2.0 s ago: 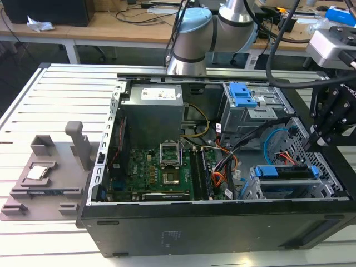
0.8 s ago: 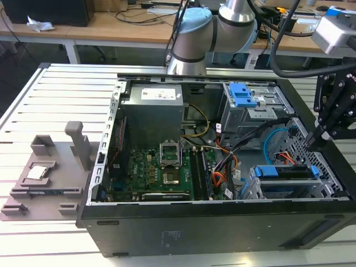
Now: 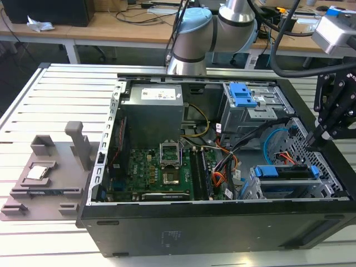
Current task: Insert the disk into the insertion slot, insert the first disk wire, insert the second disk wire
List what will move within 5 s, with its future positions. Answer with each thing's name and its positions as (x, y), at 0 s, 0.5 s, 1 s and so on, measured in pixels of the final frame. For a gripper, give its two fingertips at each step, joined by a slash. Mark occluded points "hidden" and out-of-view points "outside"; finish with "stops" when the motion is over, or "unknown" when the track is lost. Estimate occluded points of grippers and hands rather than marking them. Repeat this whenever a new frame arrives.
gripper: (315, 142)/(315, 142) (315, 141)/(315, 142) (311, 135)/(319, 148) (308, 135)/(316, 148) (302, 135)/(309, 148) (300, 135)/(307, 148) (299, 135)/(307, 148) (302, 132)/(309, 144) (305, 128)/(312, 140) (304, 124)/(311, 136) (298, 115)/(305, 126)

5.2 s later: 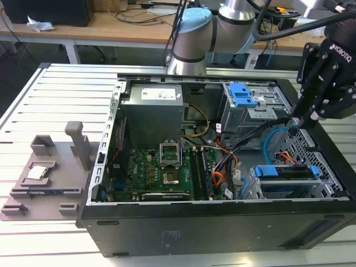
gripper: (297, 113)/(304, 124) (295, 110)/(302, 121) (294, 110)/(304, 121) (294, 111)/(305, 122) (293, 113)/(306, 123) (290, 116)/(303, 125) (287, 119)/(298, 129) (286, 124)/(297, 133) (285, 127)/(295, 136) (285, 127)/(295, 136) (289, 131)/(291, 133)

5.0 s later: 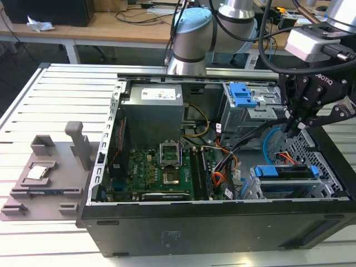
blue SATA cable: (273, 141) (273, 145) (273, 148) (273, 152) (273, 155) stops
gripper: (289, 131)/(291, 133) (289, 132)/(292, 134) (292, 143)/(294, 145) (293, 153)/(295, 155) (293, 161)/(296, 163) (293, 161)/(296, 164) (293, 161)/(295, 164) (292, 161)/(294, 163) stops

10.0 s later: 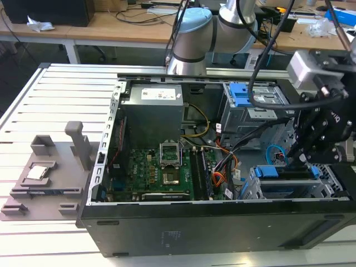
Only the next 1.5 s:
gripper: (293, 154)/(296, 161) (297, 149)/(300, 156) (299, 150)/(299, 151) (299, 150)/(299, 150)

